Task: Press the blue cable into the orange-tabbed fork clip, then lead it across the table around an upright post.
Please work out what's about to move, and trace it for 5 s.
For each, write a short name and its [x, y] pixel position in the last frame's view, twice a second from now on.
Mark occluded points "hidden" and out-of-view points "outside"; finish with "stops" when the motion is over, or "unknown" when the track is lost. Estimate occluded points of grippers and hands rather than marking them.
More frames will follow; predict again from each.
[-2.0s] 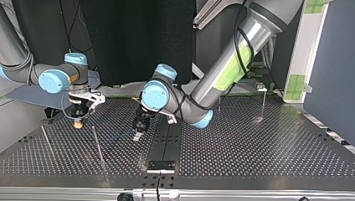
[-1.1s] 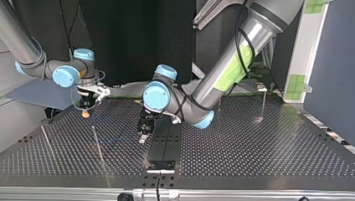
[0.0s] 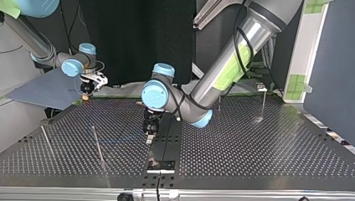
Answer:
robot's left gripper: [148, 138] [149, 138] [149, 138] [149, 139] [147, 137] [154, 132] [149, 122] [148, 117] [134, 119] [111, 121] [105, 120]
robot's right gripper: [88, 96] [80, 88] [77, 88] [80, 89] [82, 89] [82, 89] [83, 88] stops

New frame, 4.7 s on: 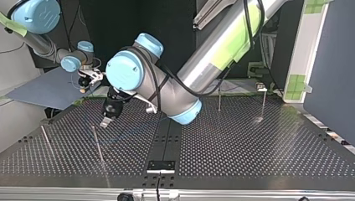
robot's left gripper: [106, 121] [106, 121] [106, 123] [113, 124] [114, 124] [118, 126] [119, 126] stops

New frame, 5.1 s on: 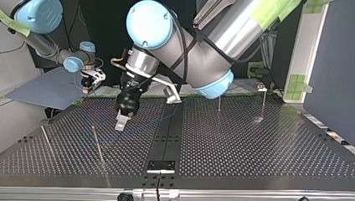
robot's left gripper: [120, 124] [122, 118] [135, 113] [140, 104] [149, 91] [158, 78] [167, 66] [174, 59] [178, 52] [179, 56] [191, 55]

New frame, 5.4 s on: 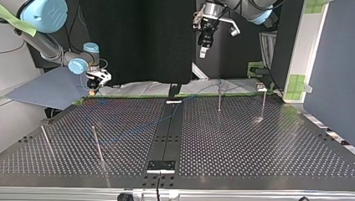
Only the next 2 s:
robot's left gripper: [203, 55] [209, 59] stops

